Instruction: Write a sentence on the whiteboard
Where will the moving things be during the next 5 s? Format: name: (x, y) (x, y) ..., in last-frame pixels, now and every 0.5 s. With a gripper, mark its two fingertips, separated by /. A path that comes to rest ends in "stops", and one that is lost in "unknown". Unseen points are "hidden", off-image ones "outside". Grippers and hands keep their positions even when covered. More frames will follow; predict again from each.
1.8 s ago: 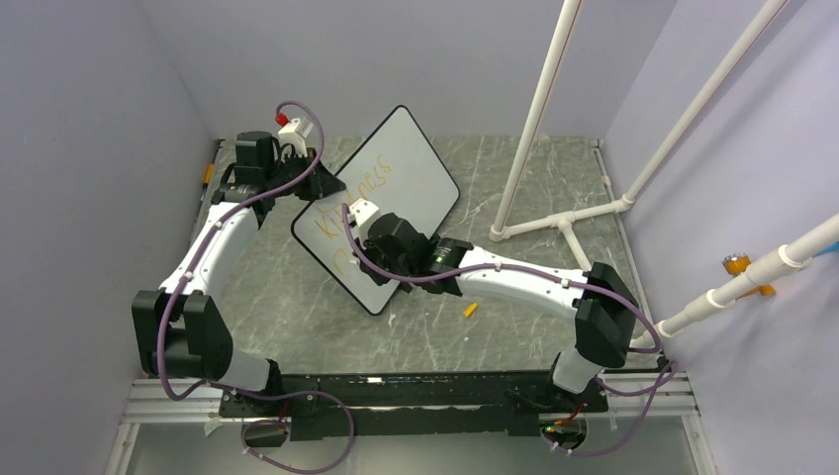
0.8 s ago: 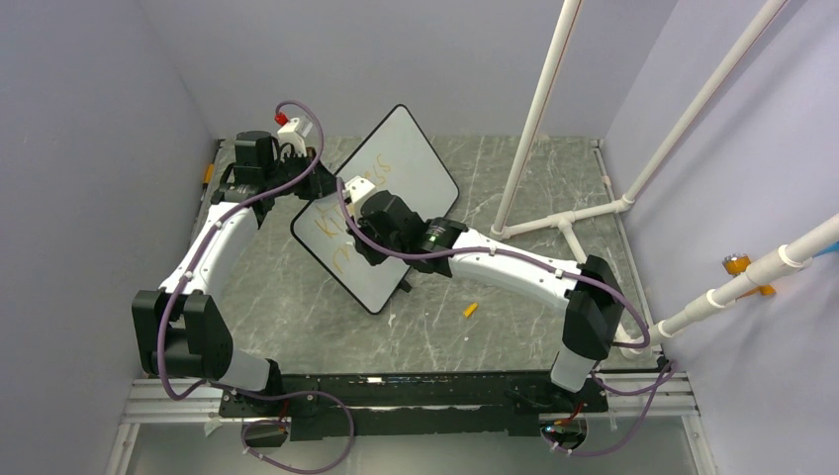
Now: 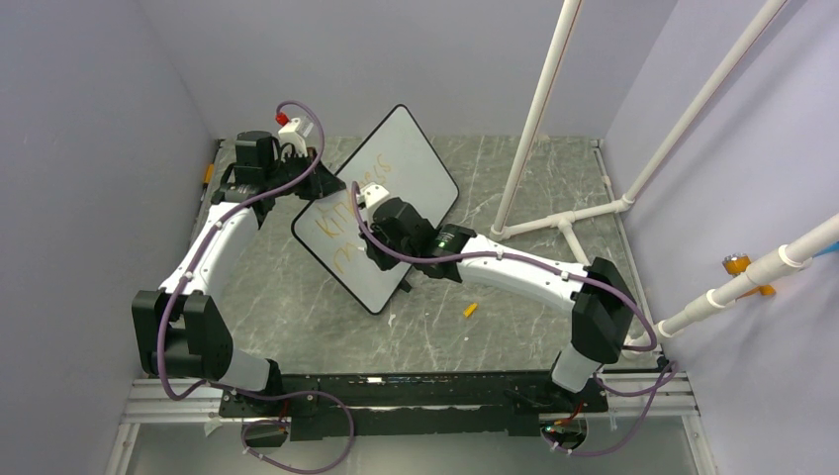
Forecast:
white marker with orange ink: (375, 253) (388, 230) (378, 233) (370, 239) (373, 250) (380, 231) (380, 228) (386, 226) (393, 224) (403, 224) (412, 225)
robot's right gripper: (370, 252)/(373, 250) (384, 231)/(387, 229) (374, 233)/(377, 231) (366, 240)/(369, 239) (371, 251)/(374, 249) (375, 231)/(378, 229) (373, 230)/(376, 228) (380, 238)/(383, 236) (391, 231)/(394, 230) (405, 223)/(409, 222) (409, 228)/(412, 226)

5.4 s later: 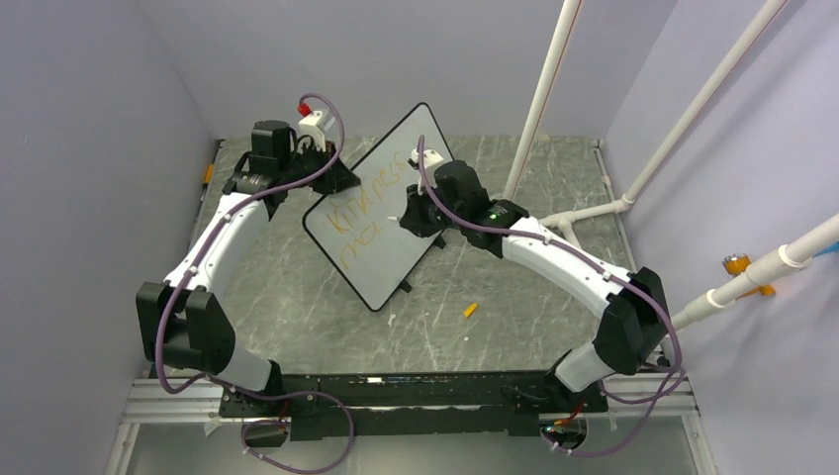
white marker with orange ink: (404, 222) (397, 222) (402, 214) (400, 211) (401, 214) (407, 224) (411, 219) (410, 210) (414, 204) (413, 201) (410, 197)
robot's right gripper: (402, 222)/(405, 221) (395, 222)/(398, 221) (400, 215)/(403, 213) (399, 212)/(403, 211) (396, 212)/(399, 211) (404, 230)/(407, 229) (405, 214)/(409, 213) (406, 211)/(410, 210) (410, 203)/(413, 202) (411, 201)/(414, 200) (405, 193)/(408, 192)

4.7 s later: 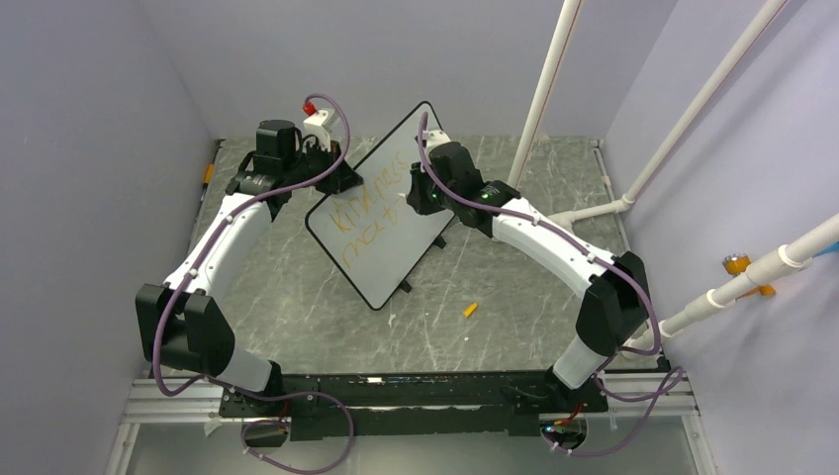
white marker with orange ink: (413, 199) (408, 195) (410, 200) (417, 213) (420, 210) (425, 206) (437, 210) (438, 212) (435, 207) stops
robot's right gripper: (409, 200)/(413, 199) (404, 191)/(407, 190) (403, 193)/(406, 192) (412, 212)/(415, 211) (416, 214)/(419, 213) (417, 204)/(420, 204) (434, 212)/(437, 211) (434, 212)/(437, 211) (432, 206)/(435, 204) stops

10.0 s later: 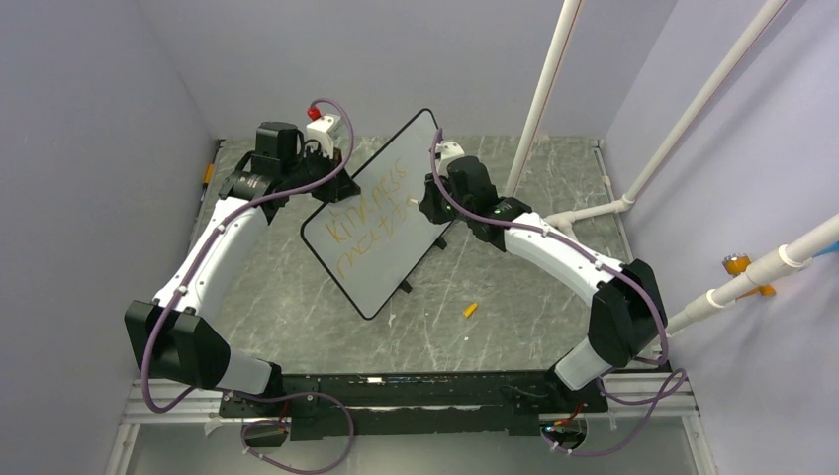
white marker with orange ink: (425, 206) (425, 199) (426, 195) (425, 196) (429, 203) (429, 202) (425, 193) (427, 190) (435, 183) stops
robot's right gripper: (422, 206)/(425, 205) (422, 199)/(425, 198) (424, 195)/(427, 194) (421, 195)/(424, 194) (425, 205)/(428, 204) (425, 205)/(428, 204) (420, 193)/(423, 192) (422, 190)/(425, 190) (433, 182)/(436, 181) stops

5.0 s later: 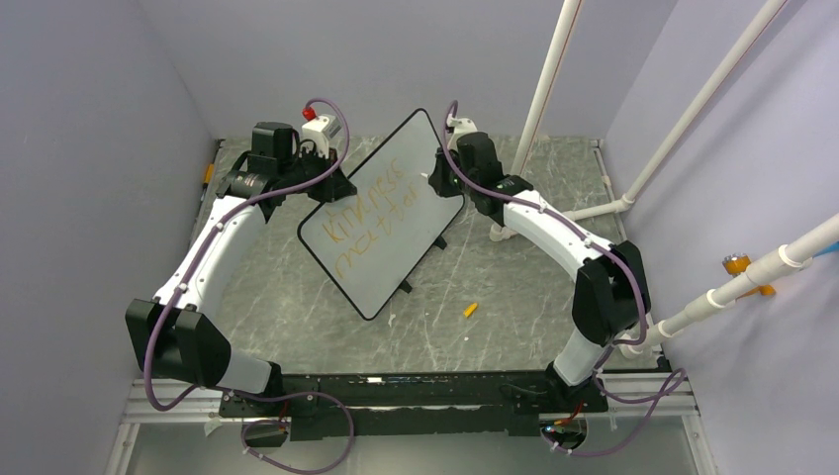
white marker with orange ink: (435, 181) (434, 180) (434, 180) (431, 181) (430, 189) (434, 190) (436, 188) (435, 194) (435, 197) (446, 207) (448, 227)
robot's right gripper: (431, 181)/(434, 180) (429, 180)/(432, 179) (428, 180)/(431, 180) (426, 182)/(429, 181) (425, 191)/(428, 190) (430, 190)/(434, 189) (431, 190)/(434, 189) (429, 195)/(432, 194) (433, 198)/(436, 197) (448, 204)/(451, 203) (432, 251)/(435, 249)

